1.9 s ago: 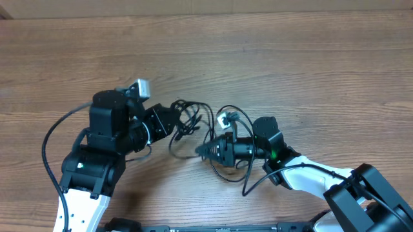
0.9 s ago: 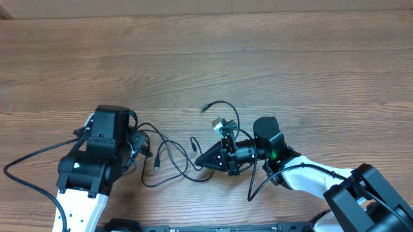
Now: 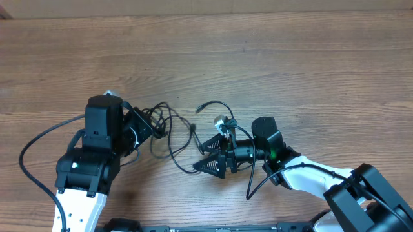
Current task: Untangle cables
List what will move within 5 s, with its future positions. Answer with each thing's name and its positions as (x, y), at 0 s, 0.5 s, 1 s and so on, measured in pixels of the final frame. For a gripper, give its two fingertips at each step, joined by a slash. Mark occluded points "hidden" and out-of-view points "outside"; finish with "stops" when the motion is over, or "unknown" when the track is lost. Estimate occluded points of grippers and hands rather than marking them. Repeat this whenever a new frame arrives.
tangled black cables: (179, 132) (183, 129) (183, 129) (183, 129) (183, 129) (183, 128) (187, 128) (196, 128) (201, 125) (203, 117) (206, 109)
robot's left gripper: (149, 119)/(149, 118) (157, 116)/(157, 116) (157, 116)/(157, 116) (157, 116)/(157, 116) (157, 116)/(157, 116) (157, 116)/(157, 116) (172, 117)/(172, 117) (179, 119)/(179, 119) (179, 115)/(179, 115) (180, 108)/(180, 108) (194, 102)/(194, 102)
robot's right gripper: (195, 166)/(200, 148) (196, 166)/(201, 149) (196, 166)/(201, 149) (196, 166)/(201, 149) (196, 166)/(202, 149) (201, 149)/(214, 138) (209, 136)/(223, 120) (215, 129)/(219, 125) (213, 132)/(222, 121) (212, 133)/(223, 120) (212, 133)/(225, 118)

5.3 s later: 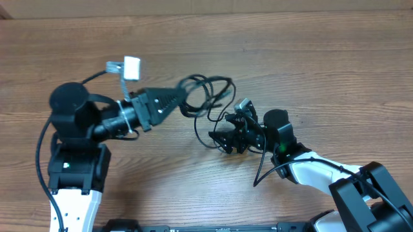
tangled black cables: (208, 104) (190, 101) (183, 119) (180, 121) (179, 125) (189, 130) (196, 132) (197, 132) (200, 134) (215, 142) (218, 143)
robot's left gripper: (182, 91)/(183, 91) (164, 90)/(164, 90) (155, 109)/(155, 109) (149, 120)/(150, 120) (158, 129)/(158, 129) (169, 139)/(169, 140) (183, 145)/(183, 145) (180, 142)/(180, 142) (180, 141)/(181, 141) (205, 152)/(205, 153) (208, 153)/(208, 153)
robot's right gripper: (212, 133)/(226, 118) (210, 134)/(227, 116) (208, 139)/(223, 119) (208, 142)/(221, 122) (206, 152)/(215, 129) (206, 153)/(215, 130) (208, 148)/(219, 127) (209, 147)/(220, 125) (214, 147)/(225, 118) (212, 165)/(216, 132) (213, 164)/(216, 138)

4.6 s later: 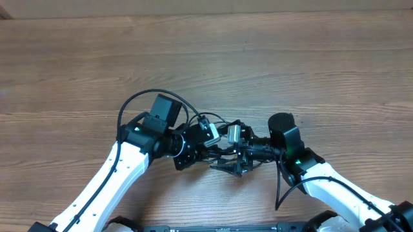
tangled black cables: (218, 143) (218, 143) (221, 146) (227, 146) (234, 141) (239, 130) (241, 127) (240, 126) (239, 124) stops
robot's left gripper: (207, 153)/(207, 153) (209, 153)/(209, 153) (211, 153)/(211, 153) (207, 141)/(216, 168) (205, 129)/(218, 158) (222, 116)/(234, 147) (226, 110)/(242, 133) (219, 99)/(241, 105) (231, 97)/(247, 110) (228, 93)/(247, 105) (227, 92)/(248, 102)
robot's right gripper: (212, 165)/(215, 133) (213, 164)/(216, 139) (215, 151)/(215, 150) (216, 146)/(216, 145) (236, 114)/(237, 113) (245, 93)/(245, 93) (252, 83)/(252, 83) (260, 73)/(260, 73) (258, 76)/(258, 76) (256, 76)/(256, 76) (252, 80)/(252, 80)

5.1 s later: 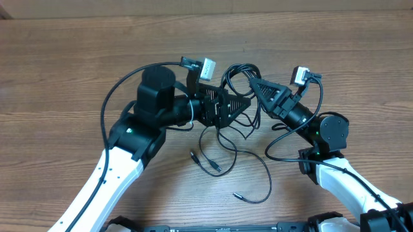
tangled black cables: (236, 126) (236, 126) (236, 129) (233, 136) (227, 146) (217, 157) (214, 162) (214, 162) (212, 168) (209, 173) (209, 173)
robot's left gripper: (228, 93)/(249, 101) (235, 90)/(251, 96) (241, 93)/(245, 94) (241, 98)/(242, 98) (221, 120)/(221, 120) (215, 129)/(215, 129) (212, 138)/(212, 138) (214, 135)/(214, 135) (213, 149)/(213, 149) (210, 156)/(210, 156) (213, 153)/(213, 153)
robot's right gripper: (252, 80)/(252, 80) (250, 83)/(250, 83) (248, 86)/(248, 86) (246, 89)/(244, 92) (234, 112)/(240, 104) (228, 125)/(232, 116) (229, 124)/(230, 123) (228, 129)/(230, 122) (227, 139)/(230, 127) (228, 143)/(230, 131) (222, 145)/(222, 136)

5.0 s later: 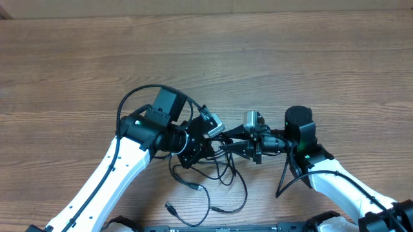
tangled black cables: (209, 173) (209, 173) (208, 172) (208, 171) (208, 169) (207, 164) (206, 158) stops
robot's left gripper: (213, 153)/(213, 153) (209, 155)/(209, 155) (205, 153)/(205, 153) (206, 152)/(206, 152) (206, 150)/(207, 150) (208, 134)/(209, 134) (205, 125)/(205, 125) (206, 133)/(206, 133) (213, 134)/(214, 134) (214, 133)/(215, 133) (217, 133)/(217, 133)
robot's right gripper: (222, 145)/(222, 136) (222, 141)/(223, 134) (223, 138)/(224, 133) (223, 138)/(224, 132) (223, 136)/(223, 136) (227, 125)/(227, 125) (240, 114)/(240, 114) (233, 122)/(237, 114) (228, 132)/(229, 126) (227, 139)/(230, 121) (225, 142)/(232, 116)

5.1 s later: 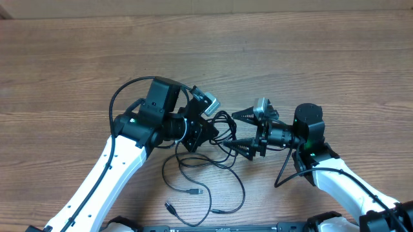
tangled black cables: (206, 160) (206, 159) (206, 159) (205, 157) (205, 154) (205, 153) (204, 152) (204, 151) stops
robot's left gripper: (217, 133)/(217, 133) (217, 133)/(217, 133) (211, 127)/(211, 127) (205, 123)/(205, 123) (200, 121)/(201, 121) (198, 120)/(198, 120) (194, 118)/(194, 118) (192, 118)/(192, 117) (187, 117)/(187, 117) (186, 117)/(186, 117) (195, 121)/(195, 121)
robot's right gripper: (225, 141)/(232, 116) (230, 126)/(230, 126) (230, 126)/(230, 126) (229, 126)/(229, 126) (229, 127)/(229, 126) (229, 127)/(229, 127) (229, 127)/(229, 127) (229, 127)/(229, 127) (225, 140)/(234, 114) stops

